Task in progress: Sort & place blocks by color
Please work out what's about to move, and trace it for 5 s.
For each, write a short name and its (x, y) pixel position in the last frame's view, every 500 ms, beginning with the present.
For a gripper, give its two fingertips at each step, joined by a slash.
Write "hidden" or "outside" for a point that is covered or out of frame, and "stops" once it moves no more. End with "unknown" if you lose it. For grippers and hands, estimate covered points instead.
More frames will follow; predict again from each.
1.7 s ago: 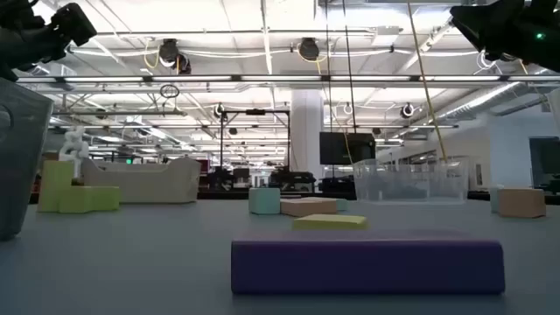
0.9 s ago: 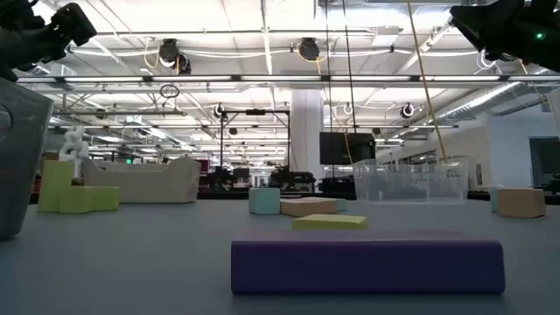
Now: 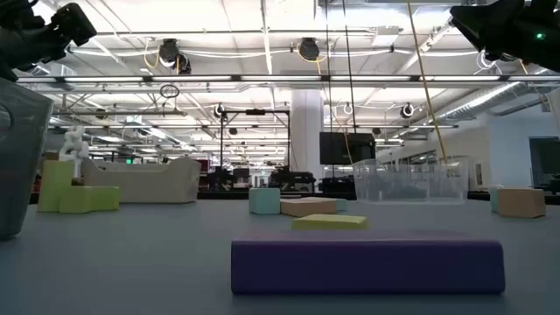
robot's right gripper: (445, 19)/(447, 28) (445, 19)/(447, 28) (445, 19)/(447, 28) (445, 19)/(447, 28) (445, 19)/(447, 28) (427, 62)/(428, 77) (424, 96)/(424, 112) (424, 82)/(423, 98) (425, 50)/(422, 67) (401, 44)/(401, 61) (404, 99)/(409, 110)

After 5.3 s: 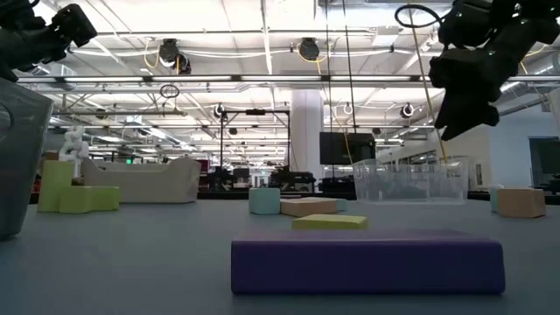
light blue cube: (506, 200) (506, 200) (506, 200) (506, 200) (510, 200) (465, 173) (381, 84) (353, 55) (374, 128) (390, 141) (411, 176)
robot's right gripper: (438, 125)/(445, 136) (466, 142)/(468, 151) (501, 181)/(496, 181) (494, 182)/(496, 180) (516, 210)/(521, 204) (500, 197)/(503, 197) (345, 47)/(344, 56) (332, 18)/(330, 26) (370, 132)/(378, 133) (388, 147)/(397, 147) (387, 148)/(400, 147)

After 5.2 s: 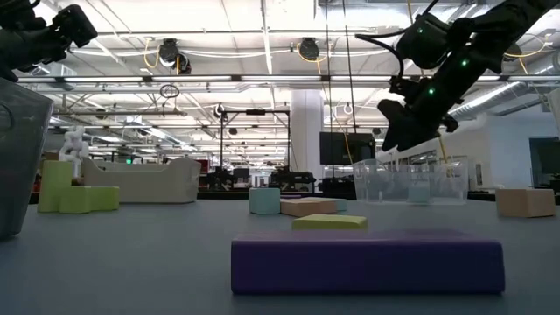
yellow rectangular block: (56, 186) (56, 186) (56, 186) (56, 186) (56, 186) (56, 186) (56, 186) (56, 186) (56, 186) (89, 152) (143, 96)
robot's left gripper: (72, 37)/(90, 29) (73, 38)/(90, 28) (77, 40)/(88, 23) (116, 20)/outside (149, 64)/(144, 39) (169, 109)/(167, 82) (173, 109)/(172, 78) (129, 144)/(145, 126) (62, 157)/(87, 150) (34, 183)/(61, 185) (51, 181)/(65, 183)
robot's right gripper: (384, 148)/(399, 148) (372, 139)/(385, 140) (369, 138)/(381, 141) (352, 118)/(362, 123) (346, 108)/(356, 114) (344, 103)/(353, 109) (344, 103)/(354, 109) (348, 110)/(357, 114) (355, 113)/(363, 118) stops

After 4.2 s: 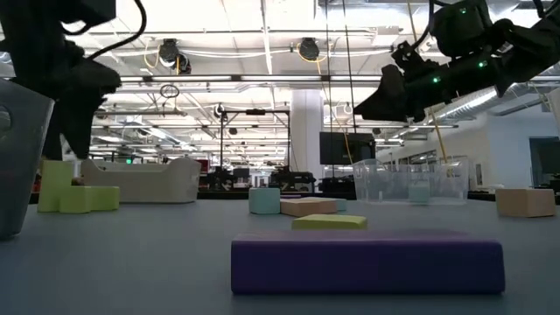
yellow rectangular block: (56, 186) (110, 129) (165, 73) (207, 32) (201, 51) (194, 70) (141, 136) hidden hidden hidden hidden
robot's left gripper: (58, 164)/(83, 159) (40, 185)/(59, 187) (100, 152)/(113, 151) (216, 3)/outside outside (191, 71)/(200, 69) (139, 128)/(151, 130) (128, 149)/(146, 151) (159, 146)/(174, 138) (96, 180)/(114, 177) (91, 202)/(102, 203)

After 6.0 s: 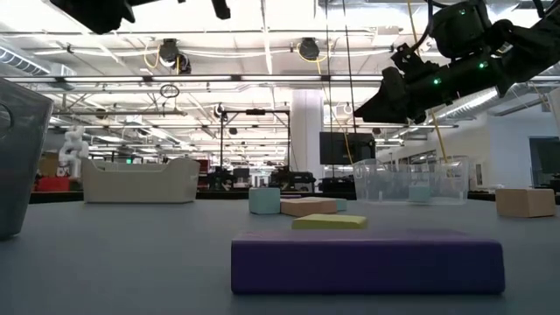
yellow arch block: hidden (235, 113) (179, 146) hidden hidden hidden hidden hidden hidden hidden hidden
flat yellow block: (330, 223) (330, 223) (330, 223) (330, 223) (330, 223) (330, 223) (325, 223) (309, 223) (306, 214) (292, 60) (288, 28)
robot's left gripper: outside (251, 95)/(255, 94) (172, 150)/(176, 150) (154, 157)/(162, 158) (155, 165)/(172, 165) (184, 144)/(199, 138) (211, 111)/(224, 97) (212, 103)/(224, 87) (211, 99)/(222, 81) (223, 79)/(233, 59) (249, 26)/outside
robot's right gripper: (355, 114)/(363, 119) (353, 111)/(361, 116) (341, 73)/(342, 84) (342, 75)/(339, 85) (323, 99)/(317, 107) (334, 135)/(305, 135) (358, 216)/(299, 205) (334, 243)/(285, 230) (321, 218)/(298, 210) (283, 51)/(284, 45) (286, 40)/(287, 32)

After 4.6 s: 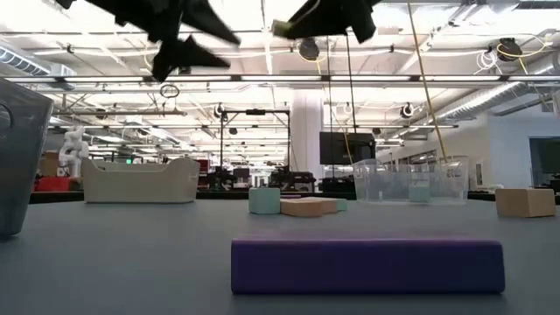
flat yellow block: (290, 29) (288, 28) (280, 20) (276, 21) (272, 22) (256, 39) (191, 123) hidden hidden hidden hidden
robot's left gripper: (232, 64)/(241, 42) (251, 29)/(258, 3) (266, 34)/(274, 7) (275, 24)/(277, 14) (275, 22)/(277, 15) (272, 22)/(274, 14) (203, 125)/(208, 124) (144, 156)/(152, 157) (146, 161)/(155, 162) stops
robot's right gripper: (286, 39)/(287, 32) (283, 37)/(285, 30) (275, 27)/(277, 21) (275, 28)/(278, 21) (286, 42)/(292, 33) (313, 78)/(322, 70) (332, 118)/(337, 120) (340, 153)/(350, 160) (340, 186)/(348, 187) (321, 214)/(333, 208) (324, 212)/(330, 211)

